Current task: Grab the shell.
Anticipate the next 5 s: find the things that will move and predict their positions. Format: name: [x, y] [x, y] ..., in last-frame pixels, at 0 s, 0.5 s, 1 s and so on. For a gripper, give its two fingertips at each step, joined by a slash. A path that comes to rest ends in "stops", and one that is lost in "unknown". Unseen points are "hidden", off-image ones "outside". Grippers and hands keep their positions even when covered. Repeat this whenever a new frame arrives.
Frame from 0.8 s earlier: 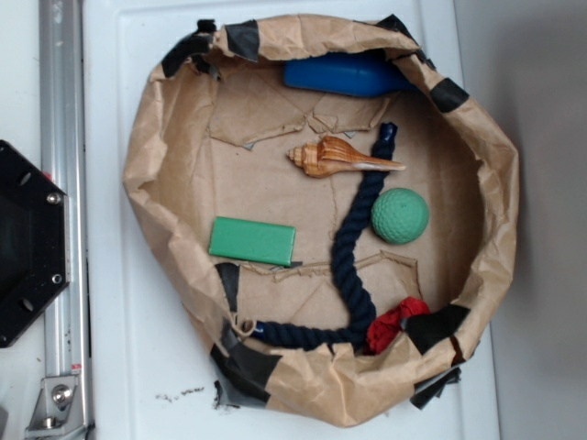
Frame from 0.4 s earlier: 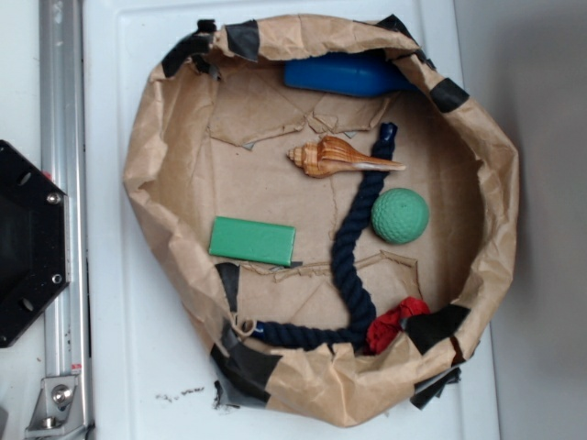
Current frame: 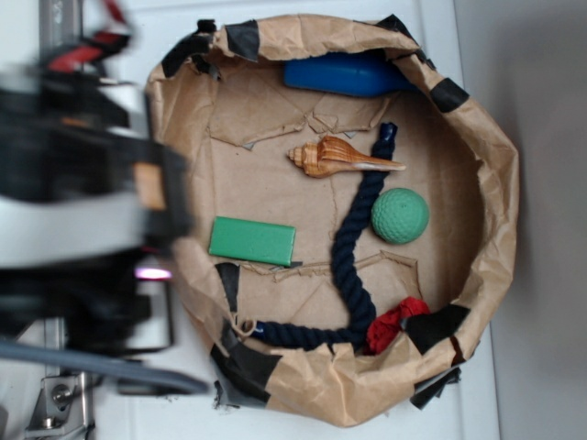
orange spiral seashell: [338, 158] hidden hidden [305, 156] [305, 156] [305, 156] [305, 156] [308, 159] [314, 168] [316, 176] [316, 182]
green rectangular block: [252, 241] [252, 241] [252, 241] [252, 241] [252, 241] [252, 241] [253, 241] [245, 234] stops
black robot gripper: [138, 124]/[151, 273] [304, 128]/[299, 252] [330, 119]/[320, 232] [293, 106]/[279, 197] [267, 98]/[249, 180] [271, 101]/[256, 181] [292, 110]/[281, 191] [304, 124]/[292, 198] [311, 144]/[303, 196] [315, 154]/[309, 200] [317, 156]/[309, 209]

